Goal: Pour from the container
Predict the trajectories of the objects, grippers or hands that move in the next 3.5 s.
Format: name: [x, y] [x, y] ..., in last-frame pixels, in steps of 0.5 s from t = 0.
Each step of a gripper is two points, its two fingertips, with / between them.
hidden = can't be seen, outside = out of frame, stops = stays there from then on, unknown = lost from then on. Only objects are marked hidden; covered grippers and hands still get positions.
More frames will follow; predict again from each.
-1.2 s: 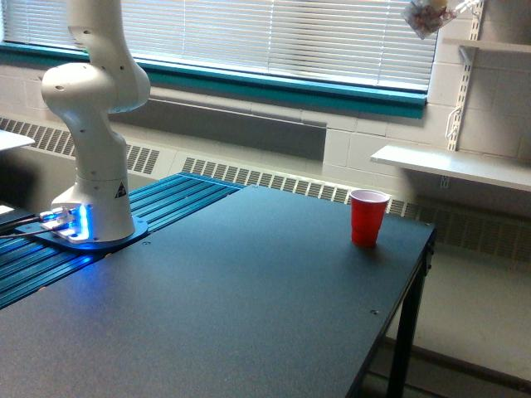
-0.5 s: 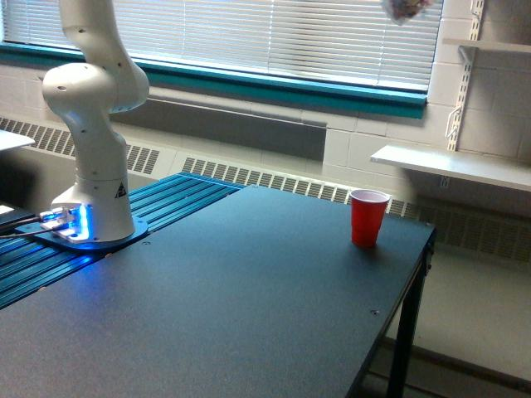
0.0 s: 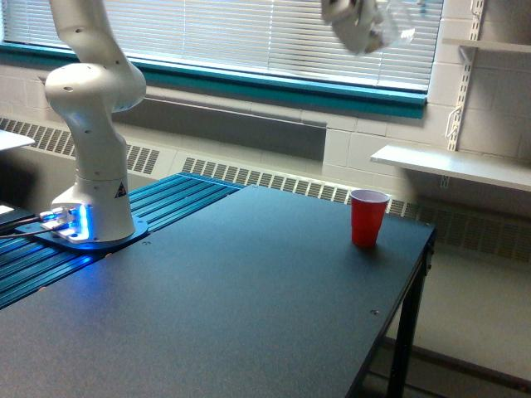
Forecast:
clear plastic cup: [388, 25] [374, 41] [360, 57] [350, 72] [352, 87] [361, 108] [352, 134] [355, 131]
wrapped candy: [376, 38] [364, 54] [352, 69] [345, 83] [348, 98] [364, 143] [356, 248] [350, 246]
wrapped candy: [373, 43] [360, 56] [348, 69] [341, 80] [346, 93] [365, 143] [381, 267] [379, 273]
wrapped candy: [368, 42] [356, 57] [343, 72] [335, 85] [338, 96] [358, 136] [390, 241] [399, 261]
wrapped candy: [380, 39] [369, 55] [359, 72] [353, 87] [357, 102] [384, 154] [457, 327] hidden
wrapped candy: [368, 34] [355, 49] [342, 64] [335, 77] [339, 89] [351, 110] [359, 156] [338, 261]
gripper: [379, 35]/[380, 32] [362, 56]/[363, 52] [347, 72]/[348, 68] [341, 74]/[342, 70] [342, 92]/[344, 89] [353, 108]/[355, 105] [342, 135]/[344, 133] [342, 134]/[344, 131]

